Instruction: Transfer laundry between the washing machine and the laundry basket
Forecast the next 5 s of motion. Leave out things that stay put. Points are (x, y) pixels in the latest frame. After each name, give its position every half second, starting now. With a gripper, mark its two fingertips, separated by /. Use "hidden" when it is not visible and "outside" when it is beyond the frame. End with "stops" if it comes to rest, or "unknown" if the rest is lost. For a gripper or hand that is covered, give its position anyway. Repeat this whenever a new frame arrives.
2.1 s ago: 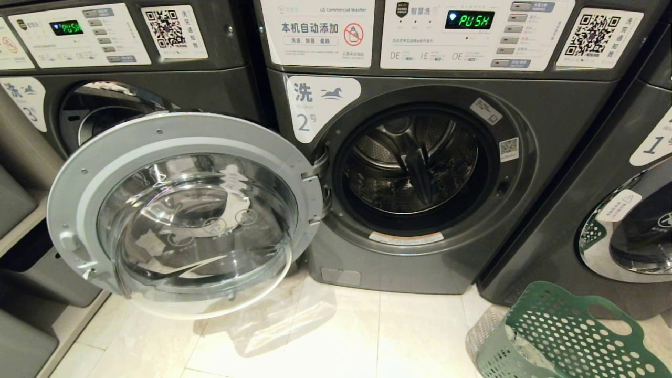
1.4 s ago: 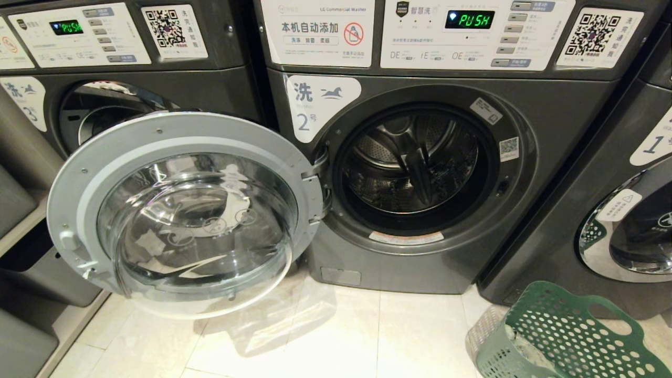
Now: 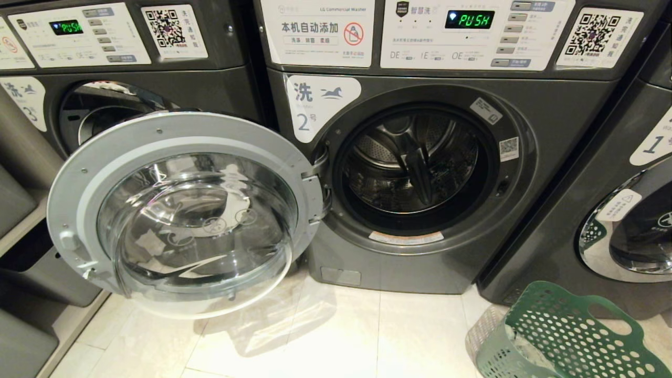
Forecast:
round washing machine door: (186, 210) (186, 210) (186, 210) (185, 210) (183, 212) (182, 214) (182, 217) (227, 244) (306, 275) (406, 252) (429, 206)
robot's left gripper: outside outside outside (73, 131)/(75, 131) (77, 120)/(80, 119) (104, 118)/(106, 118) (117, 149)/(118, 149) (140, 180)/(142, 179) (156, 203)/(158, 202) (58, 245)/(60, 245) outside

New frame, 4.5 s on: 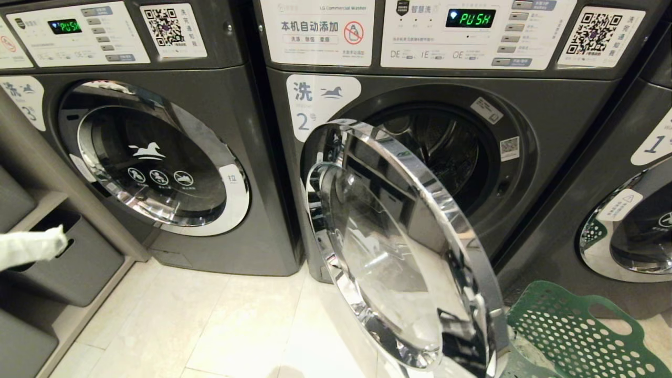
round washing machine door: (403, 255) (429, 209) (430, 186) (429, 180) (426, 174) (424, 172) (422, 171) stops
robot's left gripper: (66, 236)/(68, 236) outside outside outside outside outside stops
robot's right gripper: outside outside (563, 300)/(628, 307) (499, 233)/(546, 241) (492, 213)/(535, 218) (491, 196)/(532, 199) (487, 182)/(527, 185) (483, 184)/(522, 186) (481, 184)/(519, 186) (477, 188)/(514, 189) (474, 190)/(510, 189)

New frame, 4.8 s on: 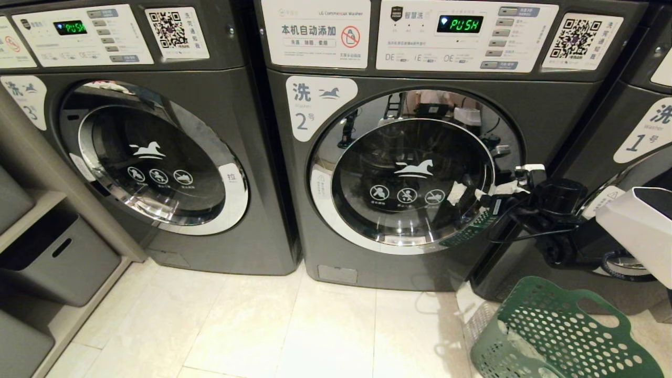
robot's right gripper: (473, 191)/(510, 190) (476, 215)/(513, 215) (490, 225)/(533, 221) (496, 218)/(541, 215) (492, 194)/(536, 191) (482, 204)/(523, 201) (487, 199)/(529, 195) (491, 233)/(535, 228) (495, 231)/(542, 225) (499, 254)/(547, 247) (503, 266)/(551, 258)

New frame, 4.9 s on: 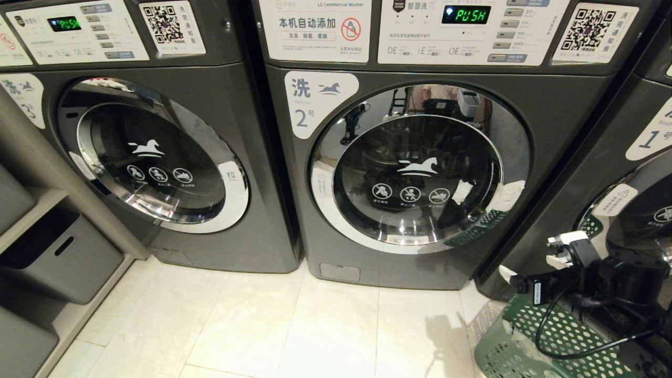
robot's right gripper: (503, 265)/(551, 258) (510, 266)/(542, 259) (524, 266)/(526, 266) (516, 232)/(518, 231) (503, 225)/(505, 224) (503, 212)/(505, 212) (502, 193)/(504, 193) (503, 191)/(504, 191) (504, 215)/(506, 214) (519, 273)/(521, 272) (552, 263)/(554, 262)

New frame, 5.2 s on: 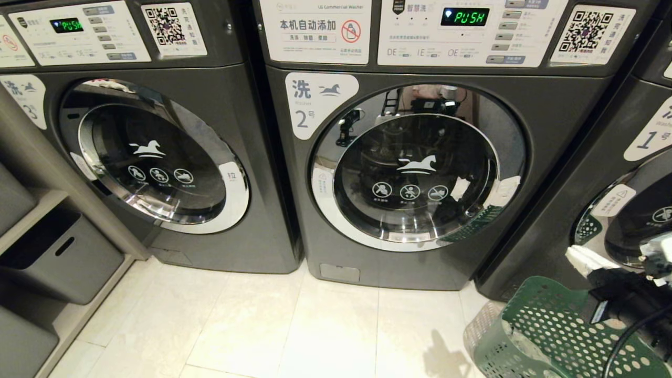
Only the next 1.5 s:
robot's right gripper: (573, 249)/(575, 249) (645, 271)/(648, 270) outside outside

